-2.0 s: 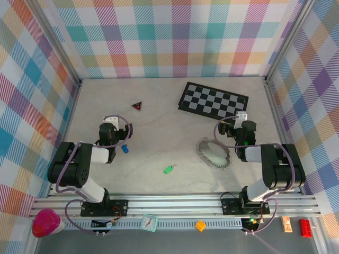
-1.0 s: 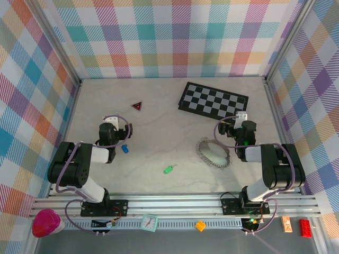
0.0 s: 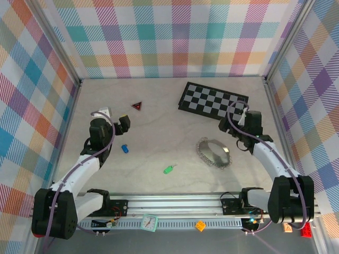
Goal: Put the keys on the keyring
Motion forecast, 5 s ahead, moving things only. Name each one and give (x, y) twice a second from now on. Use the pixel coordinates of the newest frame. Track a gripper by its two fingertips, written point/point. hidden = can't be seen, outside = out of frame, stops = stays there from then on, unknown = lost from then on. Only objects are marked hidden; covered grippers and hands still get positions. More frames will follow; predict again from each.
metal plate with keyrings: (214, 153) (214, 153) (214, 153) (214, 153) (214, 153) (210, 151) (206, 149) stops
robot's left gripper: (108, 119)/(125, 117) (136, 133)/(151, 132) (149, 142)/(164, 142) (149, 140)/(165, 140) (148, 139)/(164, 139) (146, 138)/(162, 137) (145, 139)/(161, 138) (145, 138)/(161, 138) (145, 137)/(160, 136) stops
robot's right gripper: (221, 123)/(235, 129) (201, 149)/(210, 150) (203, 141)/(209, 141) (204, 138)/(207, 138) (205, 140)/(207, 139) (200, 137)/(200, 137) (197, 136)/(202, 136) (217, 146)/(223, 149) (215, 148)/(221, 149) (219, 149)/(223, 149) (218, 147)/(223, 148)

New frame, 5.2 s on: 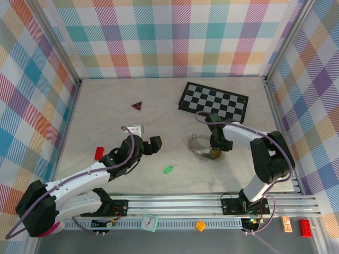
metal plate with keyrings: (206, 148) (208, 148) (206, 149) (203, 149) (203, 149) (204, 150) (205, 148) (211, 136) (193, 131) (183, 132) (178, 133)
robot's left gripper: (143, 139)/(158, 138) (143, 139)/(158, 137) (142, 139)/(158, 138) (142, 140)/(158, 138) (142, 140)/(158, 138) (142, 140)/(158, 138) (142, 139)/(158, 138) (140, 129)/(157, 131) (141, 113)/(156, 119) (154, 111)/(160, 118) (170, 120)/(172, 126)
robot's right gripper: (219, 148)/(223, 148) (221, 149)/(223, 149) (223, 147)/(223, 147) (219, 149)/(219, 149) (218, 149)/(220, 150) (220, 150)/(221, 150) (220, 148)/(221, 148) (218, 126)/(218, 126) (202, 116)/(202, 116) (189, 116)/(189, 116) (183, 122)/(183, 122)

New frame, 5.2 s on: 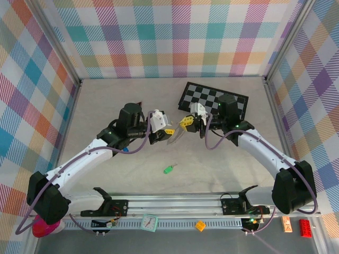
metal plate with keyrings: (176, 133) (174, 137) (174, 139) (174, 138) (171, 136) (170, 133) (167, 136) (167, 142) (169, 146) (171, 147) (172, 145)
robot's left gripper: (172, 124)/(174, 130) (174, 127)/(175, 132) (174, 130)/(175, 132) (173, 130)/(173, 130) (173, 125)/(173, 125) (168, 126)/(168, 126) (166, 134)/(166, 134) (170, 137)/(170, 137) (172, 139)/(172, 139) (168, 139)/(174, 131) (155, 115)/(164, 115)
robot's right gripper: (180, 125)/(180, 125) (177, 130)/(177, 130) (176, 131)/(176, 131) (177, 131)/(178, 125) (170, 158)/(170, 153) (166, 143)/(167, 140) (169, 140)/(171, 136) (169, 140)/(171, 136) (170, 141)/(171, 138) (171, 140)/(171, 140) (173, 140)/(173, 140)

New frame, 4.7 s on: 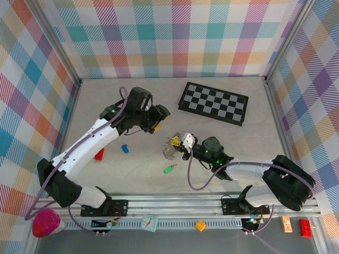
robot's left gripper: (161, 125)/(168, 116) (157, 125)/(163, 132) (171, 134)/(171, 139) (172, 140)/(172, 140) (176, 141)/(176, 141) (177, 142)/(177, 142) (177, 143)/(177, 143) stops
robot's right gripper: (171, 140)/(171, 140) (174, 138)/(174, 138) (174, 139)/(174, 139) (174, 140)/(174, 140) (182, 145)/(184, 139) (179, 145)/(180, 141) (179, 145)/(180, 140) (177, 143)/(177, 141) (178, 145)/(178, 142) (177, 144)/(177, 144) (177, 145)/(177, 145)

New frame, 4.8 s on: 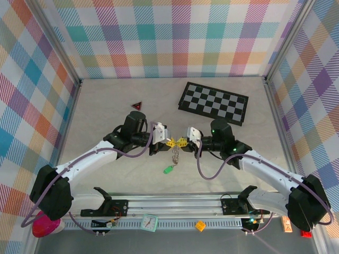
metal plate with keyrings: (175, 149) (174, 145) (170, 141) (157, 136) (148, 133) (149, 134) (150, 135) (150, 135) (153, 137) (161, 146) (168, 153)
key with green tag: (169, 169) (169, 169) (169, 169) (169, 169) (169, 169) (169, 169) (169, 169) (169, 168) (180, 166) (187, 165) (183, 162)
robot's left gripper: (175, 144)/(175, 145) (175, 144)/(175, 144) (166, 130)/(166, 130) (145, 123)/(145, 123) (144, 126)/(144, 126) (146, 127)/(146, 127) (146, 127)/(146, 127) (147, 127)/(147, 127) (149, 128)/(149, 128) (158, 139)/(158, 139) (169, 149)/(169, 149)
robot's right gripper: (177, 144)/(177, 144) (177, 145)/(177, 143) (183, 145)/(187, 139) (176, 168)/(180, 162) (173, 168)/(175, 160) (171, 170)/(172, 164) (170, 168)/(171, 165) (170, 166)/(170, 166) (179, 161)/(179, 161) (191, 164)/(191, 164) (185, 157)/(185, 157)

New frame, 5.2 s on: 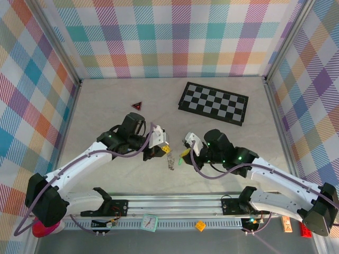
metal plate with keyrings: (169, 155) (170, 156) (171, 156) (171, 155) (171, 154) (172, 155) (175, 158) (175, 160) stops
key with green tag: (180, 160) (175, 158) (174, 156) (173, 154) (175, 152) (175, 153) (177, 155) stops
robot's left gripper: (169, 151)/(169, 151) (170, 153)/(170, 153) (171, 154)/(171, 154) (170, 150)/(170, 150) (170, 149)/(170, 149) (174, 150)/(174, 150) (176, 153)/(176, 153) (176, 155)/(176, 155) (174, 151)/(174, 156) (173, 153)/(173, 156) (174, 154)/(174, 154)
robot's right gripper: (181, 156)/(181, 156) (175, 154)/(175, 154) (174, 152)/(174, 152) (175, 148)/(175, 148) (175, 148)/(175, 148) (178, 149)/(182, 143) (178, 157)/(180, 150) (177, 156)/(177, 154) (177, 154)/(177, 154) (176, 154)/(176, 154) (178, 154)/(179, 148)

